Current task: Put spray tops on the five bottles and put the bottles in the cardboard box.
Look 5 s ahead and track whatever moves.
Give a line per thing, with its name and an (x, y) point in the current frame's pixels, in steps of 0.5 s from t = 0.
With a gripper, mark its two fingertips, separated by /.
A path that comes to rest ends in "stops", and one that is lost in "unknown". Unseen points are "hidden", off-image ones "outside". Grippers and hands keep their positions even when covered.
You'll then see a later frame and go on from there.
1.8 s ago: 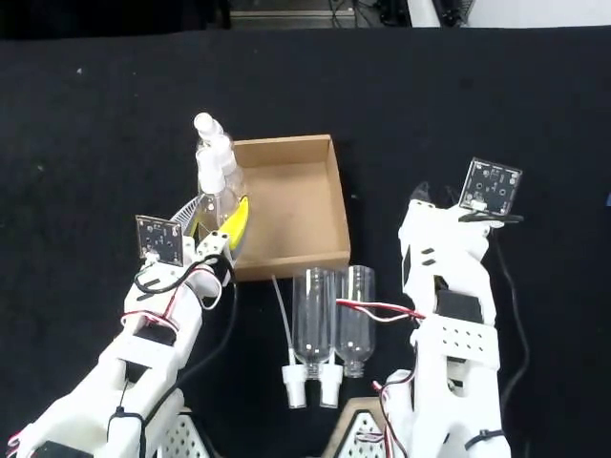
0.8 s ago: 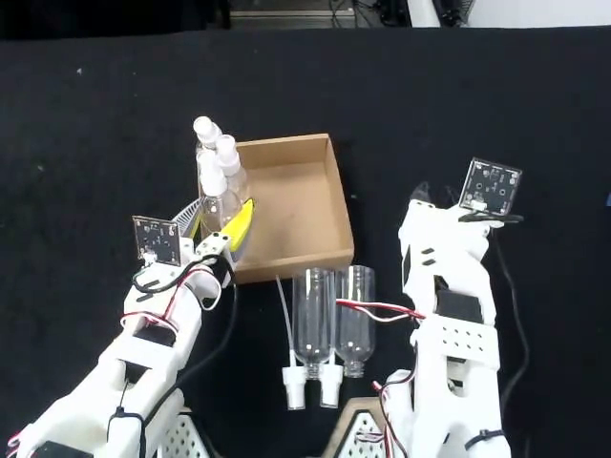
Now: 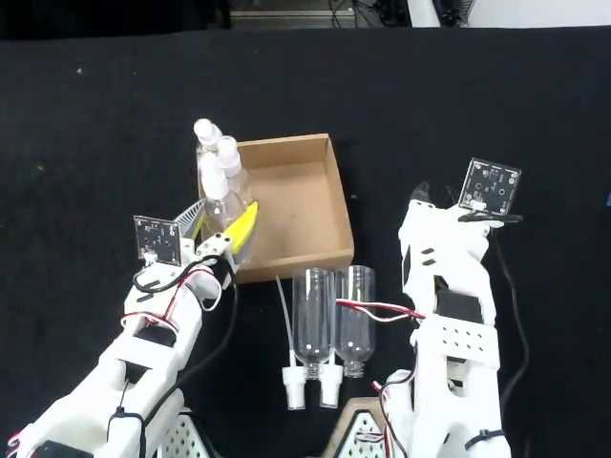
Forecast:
clear bottle with spray top: (222, 208) (220, 228) stops
left gripper: (207, 198)/(257, 201) (196, 200)/(253, 199) (202, 199)/(257, 201) (201, 197)/(255, 201) (192, 222)/(248, 227) (180, 249)/(235, 254) (157, 255)/(201, 257) (150, 256)/(192, 255) (146, 256)/(189, 253) stops
right gripper: (425, 183)/(449, 188) (425, 183)/(449, 188) (425, 183)/(449, 188) (425, 183)/(449, 188) (425, 183)/(449, 188) (425, 183)/(449, 188) (425, 183)/(449, 188) (402, 198)/(428, 200) (374, 216)/(402, 216) (354, 231)/(384, 229) (347, 240)/(378, 238)

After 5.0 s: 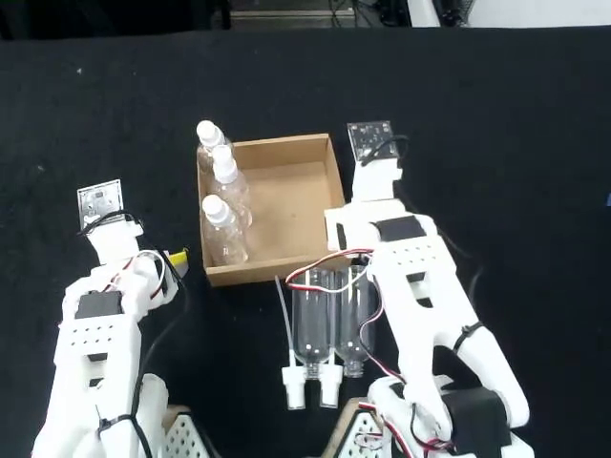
clear uncapped bottle: (355, 320) (355, 320) (355, 320) (355, 320) (355, 320) (355, 320) (355, 320) (357, 320) (377, 324) (416, 334) (439, 340)
left gripper: (143, 256)/(187, 251) (143, 256)/(187, 251) (143, 256)/(187, 251) (143, 256)/(187, 251) (143, 256)/(187, 251) (136, 256)/(178, 250) (130, 257)/(172, 249) stops
right gripper: (347, 240)/(378, 238) (349, 243)/(380, 240) (349, 246)/(380, 243) (348, 248)/(380, 245) (344, 253)/(375, 247) (347, 274)/(378, 263) (345, 295)/(379, 283) (337, 306)/(378, 298) (357, 309)/(396, 303) (403, 304)/(442, 308) (431, 303)/(468, 314)

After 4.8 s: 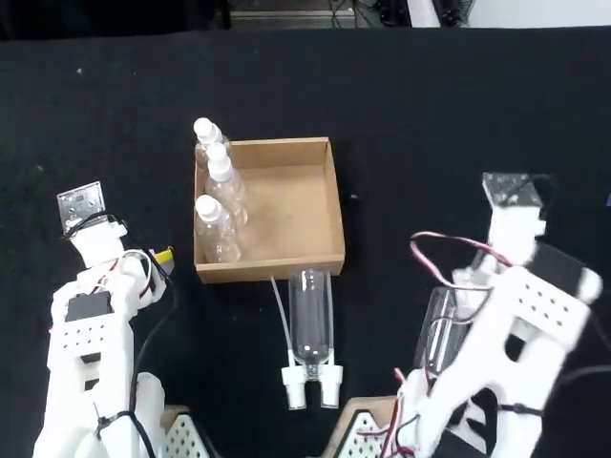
clear uncapped bottle: (439, 340) (440, 341) (412, 324) (438, 336) (447, 346) (432, 347) (449, 309) (460, 303) hidden (509, 322) (520, 322)
right gripper: (431, 302)/(469, 311) (431, 305)/(467, 319) (415, 295)/(453, 302) (440, 333)/(453, 301) (459, 351)/(448, 314) (449, 353)/(438, 315) (443, 327)/(470, 309) (447, 321)/(480, 303) (447, 322)/(482, 306) (479, 315)/(516, 305) (500, 309)/(537, 311)

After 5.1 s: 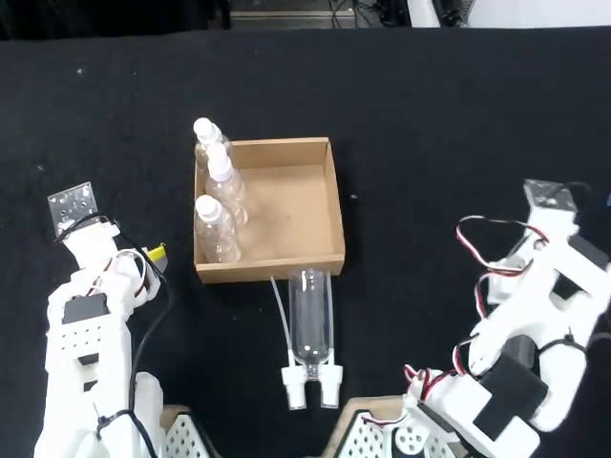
clear uncapped bottle: (522, 323) (512, 319) hidden hidden (491, 303) (513, 314) (533, 324) (536, 328) (536, 329) (540, 331) (543, 333)
white spray top with tube: (291, 360) (291, 360) (291, 360) (291, 360) (291, 360) (291, 360) (291, 360) (291, 360) (288, 360) (271, 364) (254, 368)
white spray top with tube: (331, 358) (331, 358) (331, 358) (331, 358) (331, 358) (331, 358) (331, 358) (336, 358) (356, 359) stops
left gripper: (123, 257)/(164, 245) (123, 257)/(164, 245) (123, 257)/(164, 245) (123, 264)/(164, 256) (135, 286)/(174, 287) (189, 319)/(219, 331) (242, 341)/(265, 361) (284, 326)/(306, 341) (282, 342)/(307, 358) (267, 342)/(293, 356) (253, 343)/(279, 355)
right gripper: (503, 307)/(540, 313) (492, 310)/(530, 309) (499, 305)/(537, 306) (489, 291)/(528, 293) (461, 280)/(500, 281) (489, 288)/(527, 295) (513, 295)/(550, 307) (516, 300)/(554, 312) (517, 300)/(554, 313) (521, 302)/(558, 315) (525, 304)/(562, 318)

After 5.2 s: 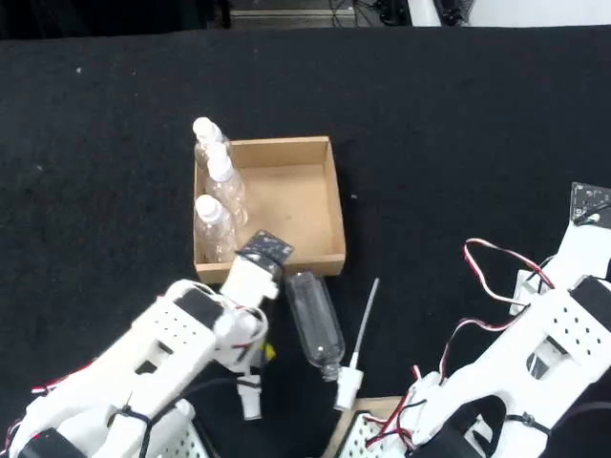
clear uncapped bottle: (544, 334) (544, 334) (544, 334) (544, 334) (544, 334) (544, 334) (544, 334) (544, 334) (544, 334) (547, 337) (554, 346)
white spray top with tube: (247, 369) (230, 377) (212, 385) stops
left gripper: (247, 343)/(273, 355) (204, 332)/(227, 343) (160, 320)/(181, 332) (160, 317)/(182, 325) (160, 314)/(183, 317) (162, 310)/(184, 310) (136, 300)/(156, 299) (112, 297)/(131, 303) (121, 303)/(139, 326) (167, 319)/(182, 352) (201, 355)/(208, 393)
right gripper: (526, 305)/(563, 319) (526, 305)/(563, 319) (525, 305)/(562, 319) (525, 305)/(562, 319) (525, 305)/(562, 319) (525, 305)/(562, 319) (525, 305)/(562, 319) (525, 306)/(562, 318) (524, 306)/(561, 318) (528, 310)/(565, 322) (538, 320)/(575, 333)

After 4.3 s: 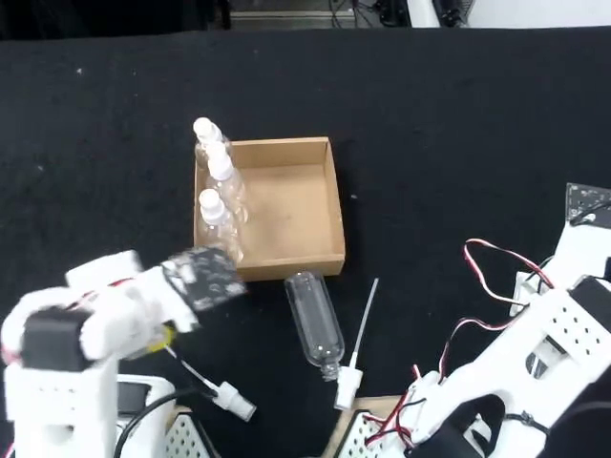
clear uncapped bottle: (544, 334) (551, 343) (558, 351) stops
left gripper: (153, 304)/(171, 336) (187, 341)/(198, 376) (222, 377)/(224, 417) (234, 391)/(234, 429) (233, 389)/(234, 422) (234, 387)/(236, 417) (232, 387)/(234, 414) (231, 389)/(232, 415) (230, 391)/(230, 426) (225, 389)/(225, 417) (217, 370)/(219, 396)
right gripper: (524, 306)/(561, 318) (534, 316)/(571, 328) (544, 326)/(580, 339) stops

